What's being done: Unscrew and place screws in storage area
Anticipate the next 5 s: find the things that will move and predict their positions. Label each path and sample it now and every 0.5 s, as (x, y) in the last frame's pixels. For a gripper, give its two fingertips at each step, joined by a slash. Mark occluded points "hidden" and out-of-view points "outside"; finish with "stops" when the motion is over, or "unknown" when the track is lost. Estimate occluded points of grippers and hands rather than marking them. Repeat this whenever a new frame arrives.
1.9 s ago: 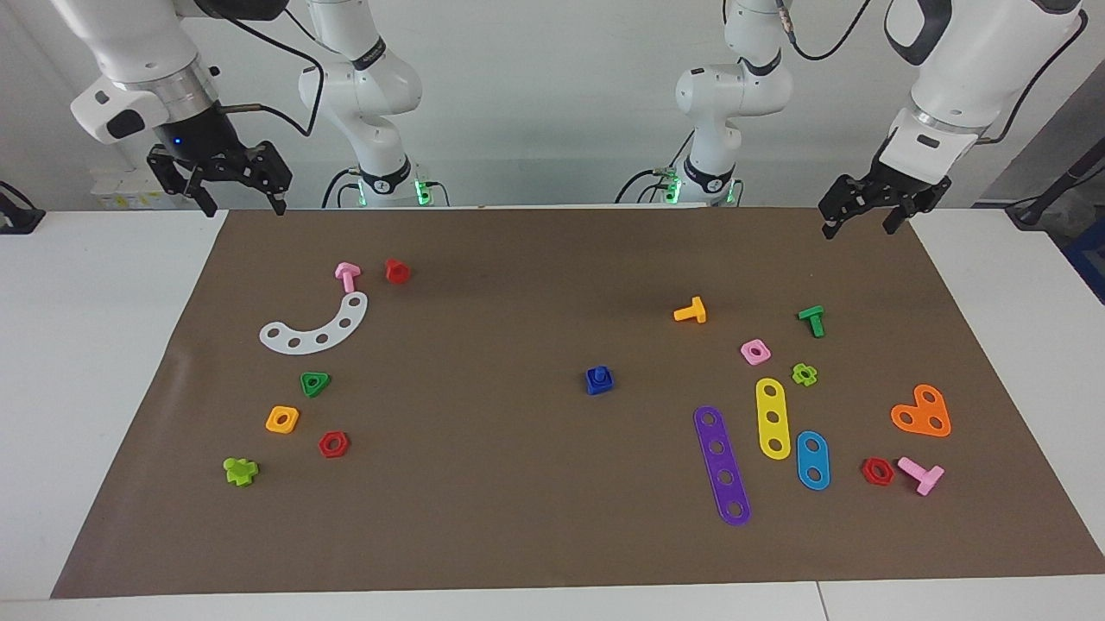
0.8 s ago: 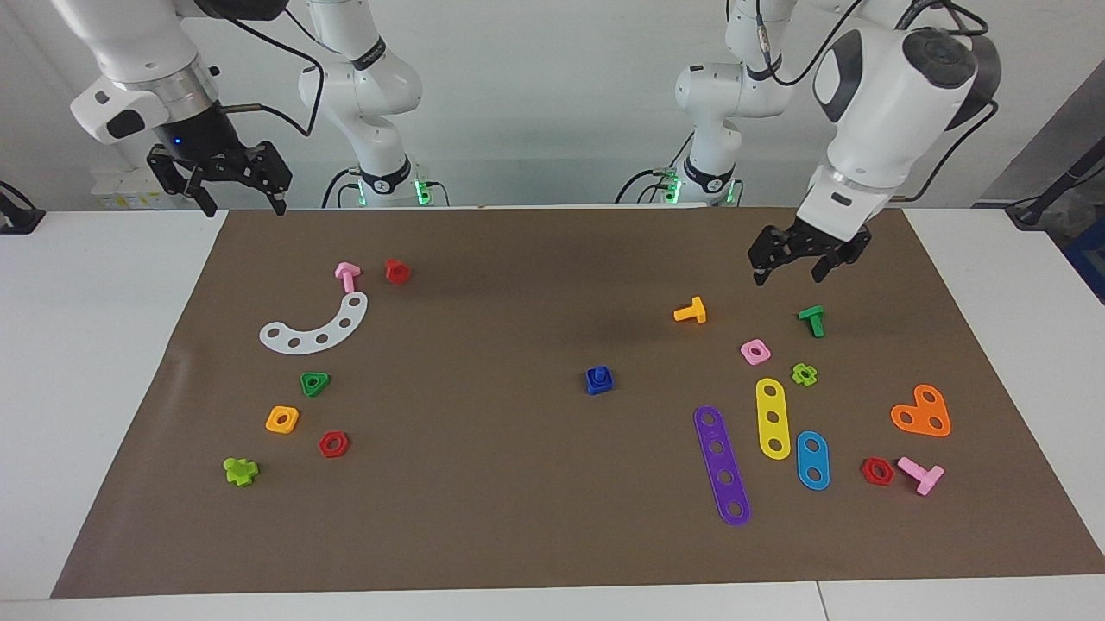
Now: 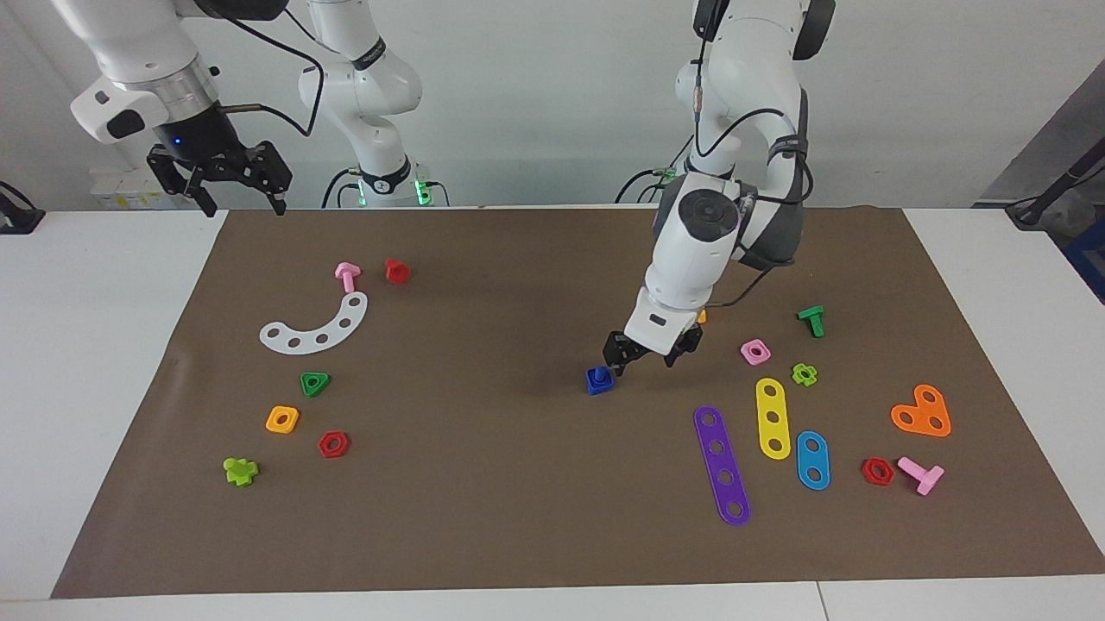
blue square nut: (597, 376) (597, 376) (597, 376) (597, 376) (597, 376) (597, 376) (597, 376) (598, 373) (614, 369) (668, 374) (686, 366)
robot's left gripper: (621, 371)/(667, 362) (602, 386)/(646, 379) (593, 384)/(634, 378) (586, 383)/(623, 378) (585, 383)/(618, 379) (586, 383)/(614, 379) (589, 383)/(611, 380) (587, 379)/(609, 376) (594, 368)/(618, 363) (674, 374)/(697, 369) (688, 369)/(709, 366)

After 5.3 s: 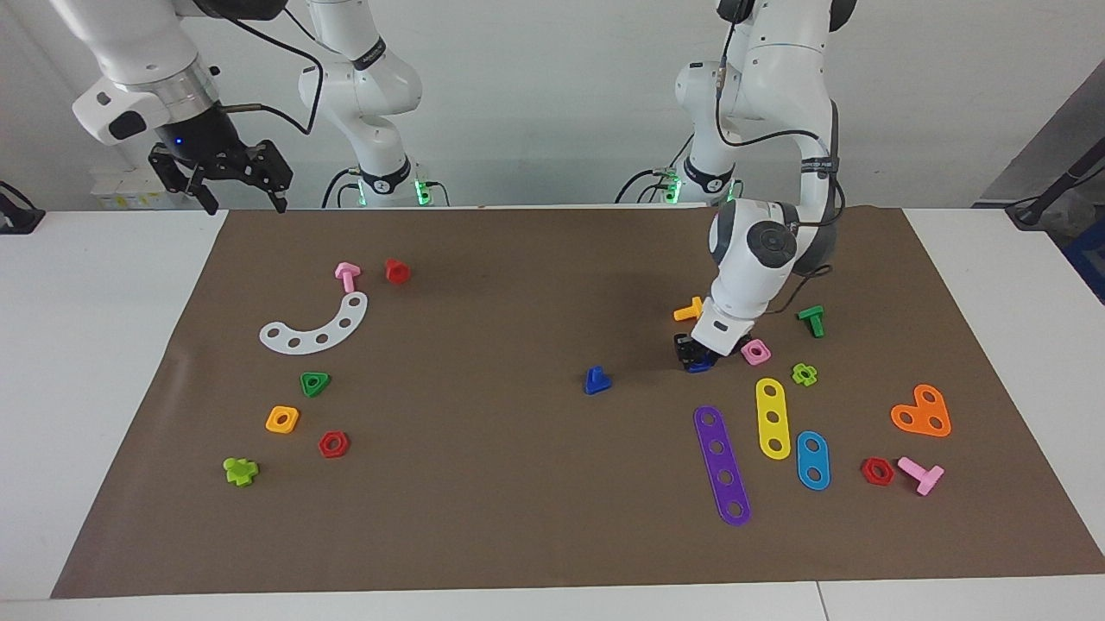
blue triangular-head screw: (597, 381) (597, 381) (597, 381) (597, 381) (597, 381) (597, 381) (507, 383) (406, 385) (358, 383) stops
robot's left gripper: (687, 365)/(709, 362) (692, 365)/(735, 358) (800, 335)/(845, 328) (841, 287)/(893, 282) (844, 245)/(902, 241) (826, 228)/(885, 225) (822, 227)/(880, 225) (825, 232)/(883, 230) (827, 233)/(885, 230) stops
robot's right gripper: (215, 209)/(279, 208) (301, 245)/(365, 241) (503, 327)/(557, 327) (577, 371)/(625, 369) (584, 379)/(613, 377) (589, 381)/(604, 379) (574, 387)/(584, 387) (395, 381)/(407, 380) (348, 381)/(359, 380) (343, 380)/(368, 378) (278, 339)/(334, 340)

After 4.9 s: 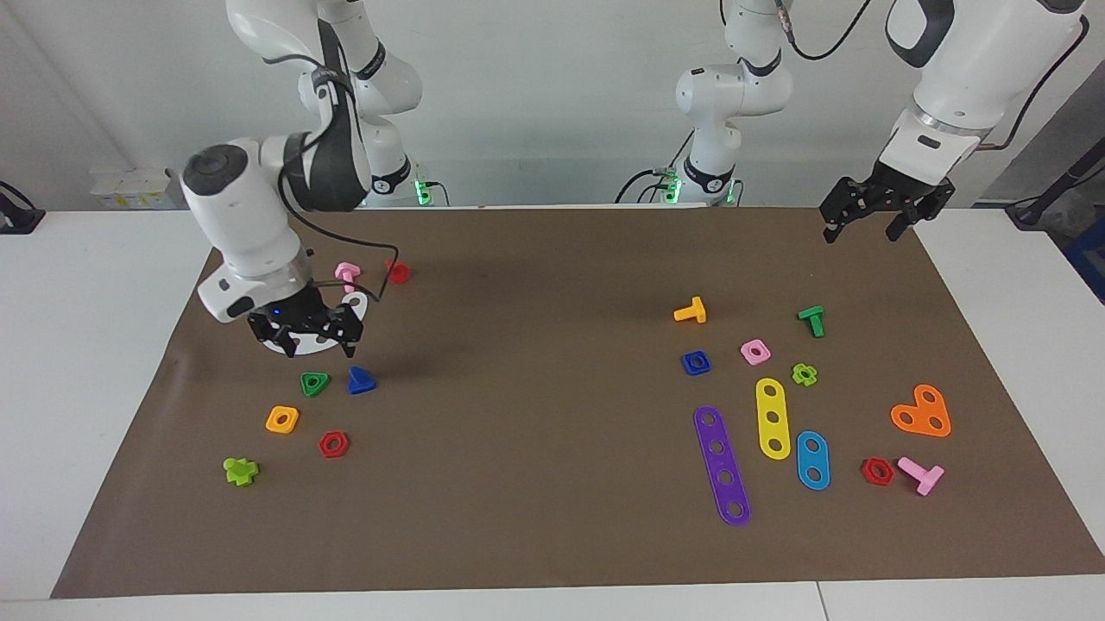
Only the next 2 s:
robot's right gripper: (294, 353)/(348, 353) (219, 250)/(279, 255) (210, 223)/(272, 229) (217, 225)/(279, 230) (219, 225)/(280, 230)

